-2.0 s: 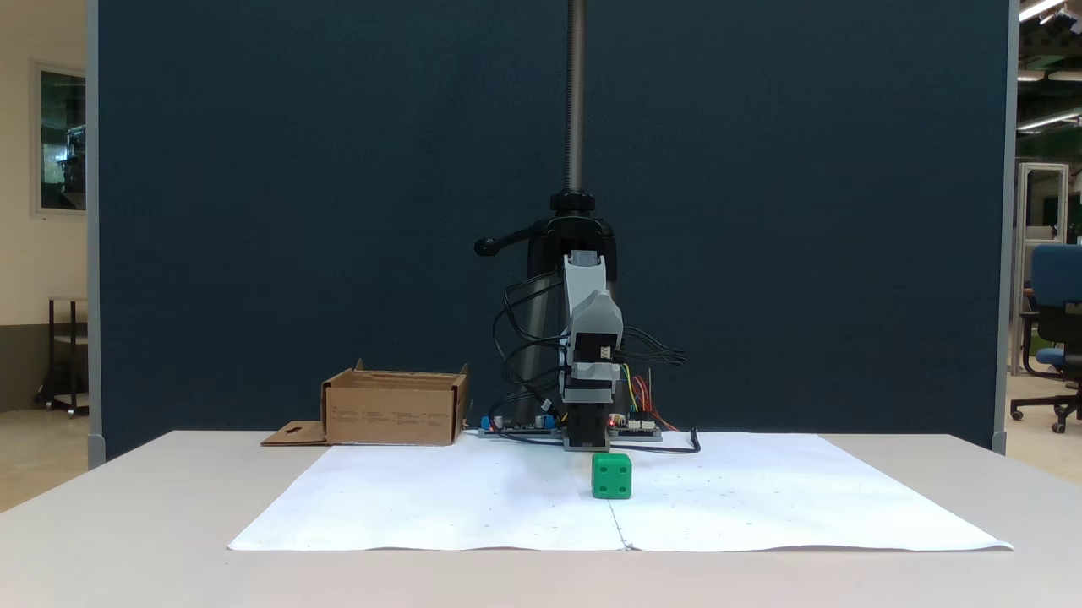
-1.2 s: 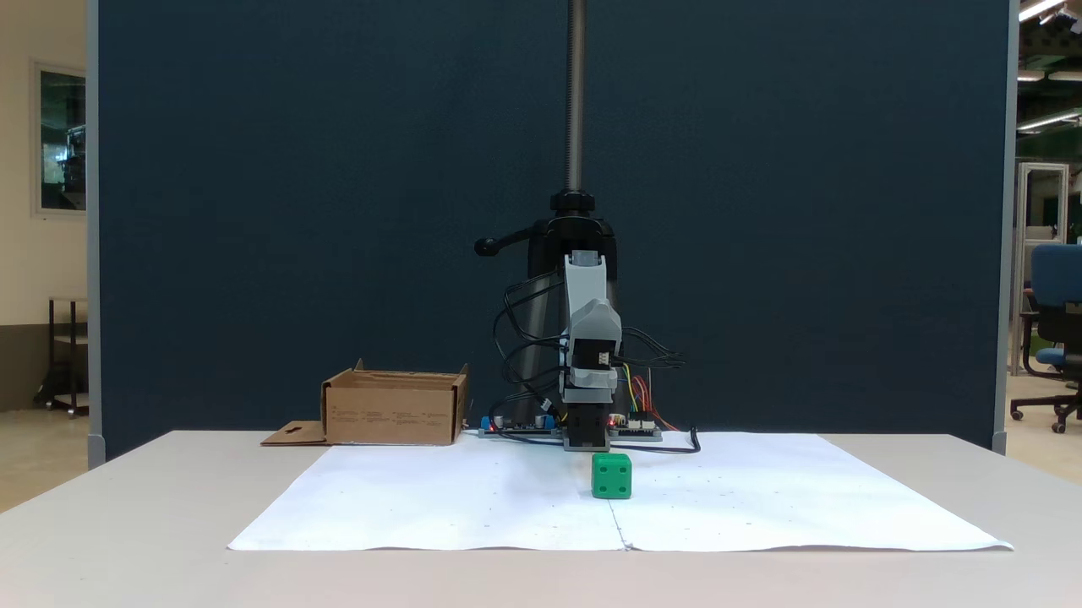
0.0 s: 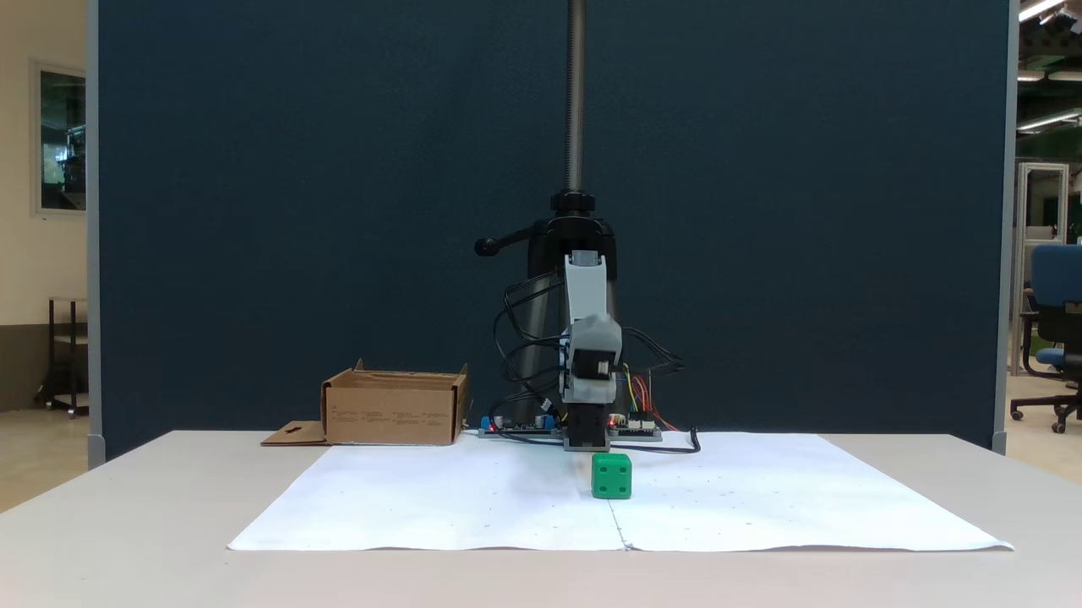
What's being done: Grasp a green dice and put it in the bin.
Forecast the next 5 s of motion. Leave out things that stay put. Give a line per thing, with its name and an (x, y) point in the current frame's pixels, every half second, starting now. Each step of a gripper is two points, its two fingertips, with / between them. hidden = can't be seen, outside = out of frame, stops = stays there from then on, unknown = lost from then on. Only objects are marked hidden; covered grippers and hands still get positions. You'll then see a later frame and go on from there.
gripper: (604, 301)/(603, 355) (603, 326)/(599, 378) (606, 329)/(602, 366) (606, 376)/(603, 396) (620, 411)/(617, 421) (628, 445)/(626, 446) (625, 464)/(625, 460) (621, 478)/(622, 471) (621, 496)/(622, 484) (621, 502)/(622, 489) (619, 511)/(620, 497)

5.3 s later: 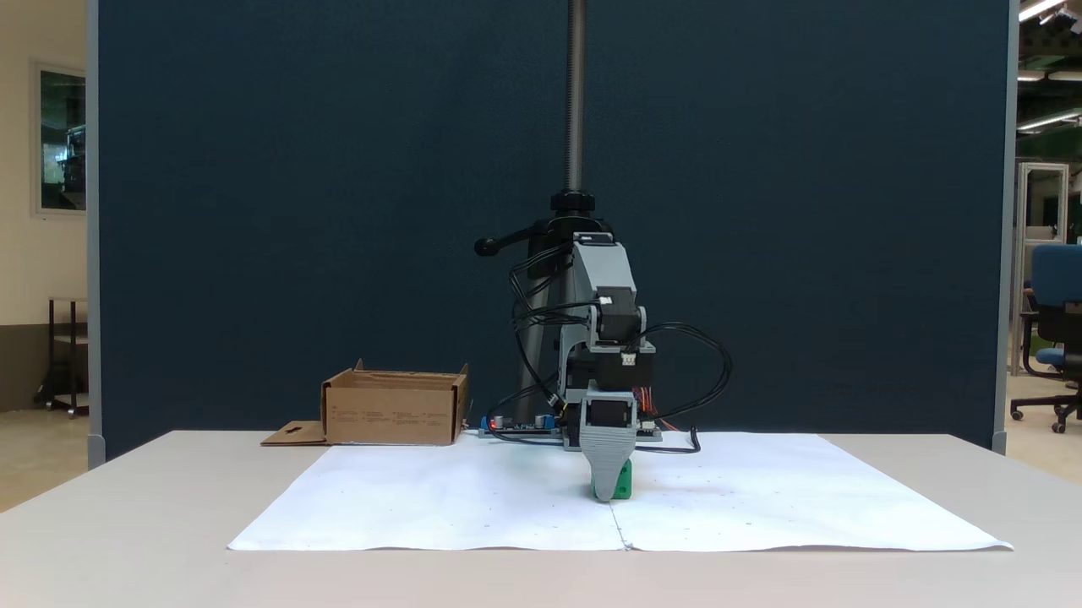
green dice: (612, 476) (612, 476) (612, 476) (606, 472) (564, 449) (445, 380) (379, 346) (374, 344) (389, 363) (392, 380) hidden
gripper: (616, 514)/(618, 500) (612, 514)/(615, 502) (614, 514)/(616, 502) (614, 512)/(616, 504) (557, 483)/(568, 483) (383, 376)/(407, 392) (318, 327)/(339, 344) (330, 323)/(347, 338) (362, 354)/(380, 364) (344, 350)/(380, 369) (284, 302)/(315, 338)

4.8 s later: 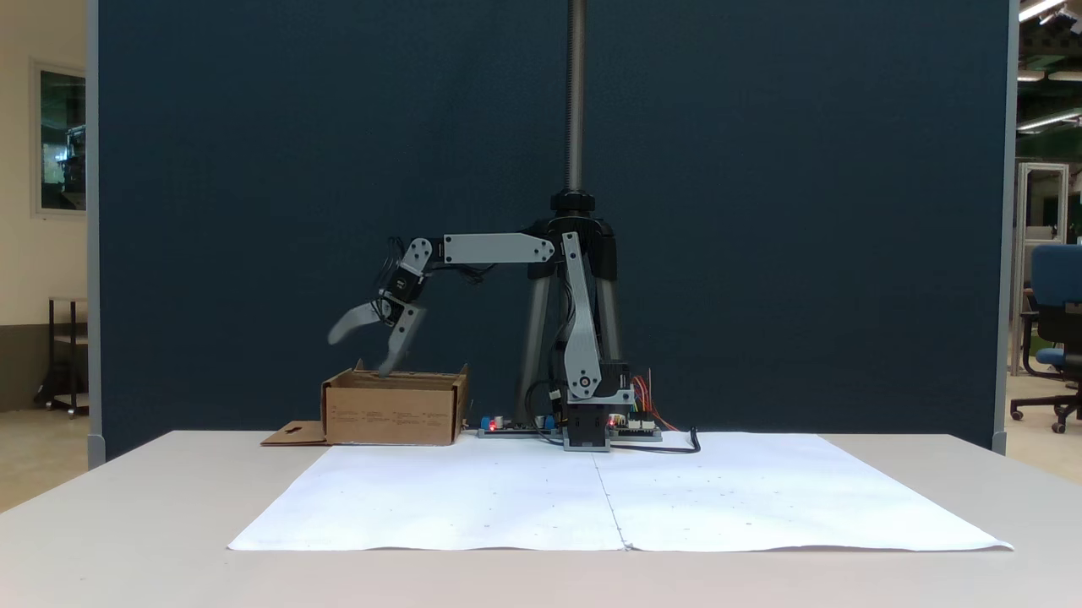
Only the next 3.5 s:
gripper: (315, 330)/(349, 357) (269, 259)/(296, 309) (390, 222)/(410, 285) (559, 289)/(567, 347) (574, 279)/(578, 337) (603, 323)/(606, 380) (602, 283)/(606, 338) (602, 281)/(606, 336)

